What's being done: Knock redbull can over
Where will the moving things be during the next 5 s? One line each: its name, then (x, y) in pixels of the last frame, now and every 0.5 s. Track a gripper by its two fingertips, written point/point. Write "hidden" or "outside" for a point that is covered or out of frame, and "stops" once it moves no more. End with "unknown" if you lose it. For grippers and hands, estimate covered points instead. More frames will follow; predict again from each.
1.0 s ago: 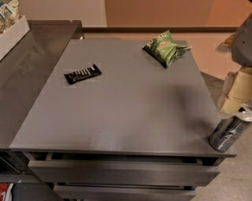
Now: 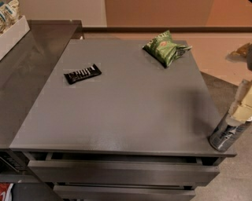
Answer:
silver Red Bull can: (232, 128) (232, 128) (232, 128) (232, 128) (232, 128) (232, 128) (232, 128) (232, 126) (232, 125) (229, 121) (222, 112)
robot gripper: (231, 123)/(228, 58) (239, 130)/(236, 67) (248, 138)/(245, 73) (249, 144)/(247, 78) (247, 149)/(247, 83) (242, 152)/(244, 87) (235, 153)/(239, 91) (229, 140)/(233, 99) (222, 127)/(228, 106) (219, 122)/(225, 102) (212, 112)/(217, 95)

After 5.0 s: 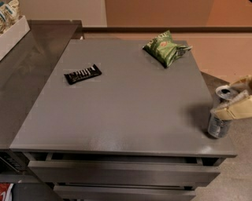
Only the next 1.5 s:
silver Red Bull can: (222, 112) (208, 102) (196, 95) (187, 90)
robot gripper: (212, 112)/(217, 95) (196, 103)/(201, 85) (185, 97)/(188, 80) (176, 94)/(176, 76)

